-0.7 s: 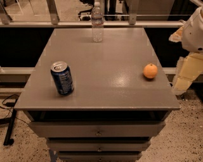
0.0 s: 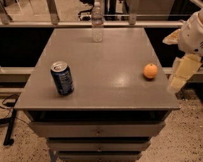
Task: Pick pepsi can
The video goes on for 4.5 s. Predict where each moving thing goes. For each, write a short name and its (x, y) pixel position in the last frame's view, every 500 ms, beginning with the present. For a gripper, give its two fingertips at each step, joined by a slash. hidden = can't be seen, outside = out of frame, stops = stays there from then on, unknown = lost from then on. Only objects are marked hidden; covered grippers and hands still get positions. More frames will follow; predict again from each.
blue Pepsi can: (62, 78) (62, 78) (62, 78) (62, 78) (62, 78) (62, 78) (62, 80) (60, 82) (59, 84) (61, 82)
robot gripper: (163, 41)/(170, 90) (140, 45)/(148, 93) (116, 50)/(126, 95) (95, 53)/(104, 97) (79, 53)/(84, 96) (74, 56)/(76, 96) (68, 60)/(67, 95) (62, 66)/(59, 93) (56, 72)/(51, 91) (58, 70)/(52, 89)

